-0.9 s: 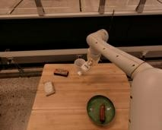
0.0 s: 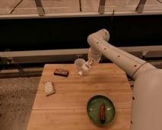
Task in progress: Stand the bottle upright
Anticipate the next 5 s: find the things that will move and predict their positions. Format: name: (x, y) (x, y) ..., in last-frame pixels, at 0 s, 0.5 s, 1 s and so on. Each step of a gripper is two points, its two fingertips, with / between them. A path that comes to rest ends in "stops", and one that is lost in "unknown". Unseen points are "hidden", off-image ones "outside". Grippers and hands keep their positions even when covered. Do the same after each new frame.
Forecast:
small clear plastic bottle with white cap: (87, 66) (88, 66) (88, 67) (88, 71) (87, 74) (86, 77) (87, 78) (88, 78) (89, 77) (90, 76) (91, 74)
robot's right gripper: (92, 61)/(92, 60) (93, 60)/(92, 60) (93, 61)/(92, 60) (93, 66)/(93, 65) (91, 71)/(91, 70) (90, 75)/(90, 74) (90, 78)/(90, 77) (93, 79)/(93, 78) (94, 80)/(94, 79) (95, 79)/(95, 78) (95, 77)/(95, 76)

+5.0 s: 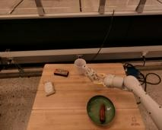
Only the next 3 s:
small clear plastic bottle with white cap: (91, 74) (91, 72) (91, 72) (91, 73) (91, 74) (92, 76) (92, 77)
robot's right gripper: (95, 77)/(95, 76) (94, 76)/(94, 75) (93, 76)/(94, 75) (93, 76)/(93, 75) (90, 79)/(94, 74) (89, 84)/(97, 73) (89, 85)/(98, 74)

